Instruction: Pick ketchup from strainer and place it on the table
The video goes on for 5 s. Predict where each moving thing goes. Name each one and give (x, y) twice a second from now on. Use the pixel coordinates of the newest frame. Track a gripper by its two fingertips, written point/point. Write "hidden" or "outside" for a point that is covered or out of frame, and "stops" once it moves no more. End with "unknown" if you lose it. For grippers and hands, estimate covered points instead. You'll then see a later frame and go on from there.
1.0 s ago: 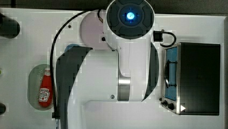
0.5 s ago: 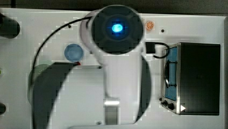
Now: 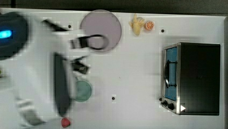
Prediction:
red ketchup bottle: hidden (46, 88) (46, 88) (46, 88) (46, 88) (47, 87) (42, 79) (36, 70) (39, 58) (81, 41) hidden
robot gripper: (88, 70)/(71, 59) (40, 88)/(27, 86) (37, 93)/(22, 91) (47, 94)/(33, 90) (52, 93)/(39, 88) (52, 91)/(42, 87) (47, 85)/(37, 81) (41, 78)/(30, 74) (44, 67)/(32, 64) (98, 49)/(86, 48) (157, 52)/(147, 49)

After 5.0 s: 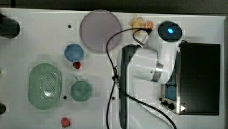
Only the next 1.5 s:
robot gripper: (162, 52)/(151, 49) (151, 68)/(141, 67) (130, 69)/(117, 69) (134, 63)/(117, 63)

